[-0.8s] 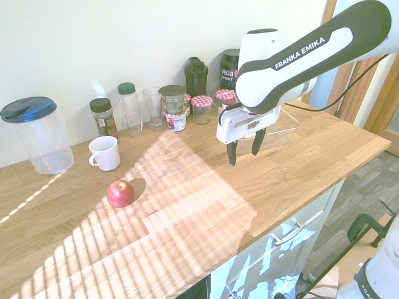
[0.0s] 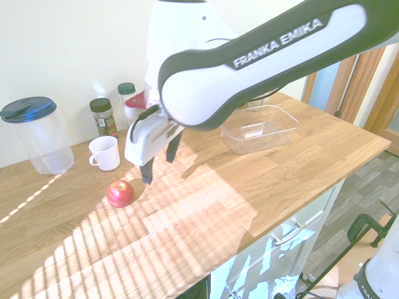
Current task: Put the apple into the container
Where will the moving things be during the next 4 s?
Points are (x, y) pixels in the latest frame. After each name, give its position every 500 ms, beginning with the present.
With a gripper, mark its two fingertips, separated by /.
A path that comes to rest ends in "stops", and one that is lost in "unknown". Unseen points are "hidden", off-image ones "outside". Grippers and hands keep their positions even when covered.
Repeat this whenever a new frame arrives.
red apple: (120, 194) (120, 194) (120, 194) (120, 193) (138, 152) (201, 110) (241, 106) (247, 119) (253, 132)
robot gripper: (148, 183)/(170, 161) (126, 197)/(145, 174) (110, 207)/(128, 184) (110, 207)/(126, 185) (127, 164)/(146, 146) (190, 119)/(210, 106) (230, 113)/(249, 103) (236, 124)/(255, 114) (241, 134)/(260, 125)

